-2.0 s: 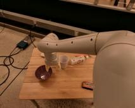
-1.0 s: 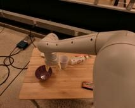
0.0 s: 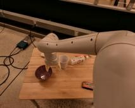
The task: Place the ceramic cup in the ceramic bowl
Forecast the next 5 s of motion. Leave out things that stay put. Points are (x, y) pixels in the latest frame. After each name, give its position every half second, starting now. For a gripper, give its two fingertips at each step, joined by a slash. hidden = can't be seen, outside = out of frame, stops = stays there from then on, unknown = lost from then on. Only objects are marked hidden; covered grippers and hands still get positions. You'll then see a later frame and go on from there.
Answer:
robot's right gripper: (48, 71)/(61, 70) (48, 71)/(61, 70) (48, 71)/(61, 70) (48, 71)/(61, 70) (50, 70)/(63, 68) (54, 66)/(67, 64) (57, 63)/(68, 60) (56, 62)/(67, 58) (55, 63)/(65, 59) (55, 64)/(64, 61) (58, 65)/(62, 64)

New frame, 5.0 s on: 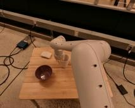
translucent white cup: (65, 61) (65, 59) (62, 57) (55, 57) (48, 60) (46, 64) (44, 67) (44, 69) (44, 69) (44, 70) (44, 71)
robot's right gripper: (58, 65)/(62, 64) (60, 62)/(61, 62) (58, 60)/(59, 60) (50, 62)/(51, 61) (45, 65)/(46, 64) (42, 69)/(43, 68) (41, 73)/(42, 72) (39, 75)/(42, 73) (35, 79)/(45, 71) (35, 79)/(47, 70) (35, 78)/(47, 69)

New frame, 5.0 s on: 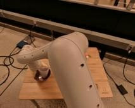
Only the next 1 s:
robot's right gripper: (35, 78)/(47, 69) (34, 74)/(47, 65) (37, 69)/(51, 61)

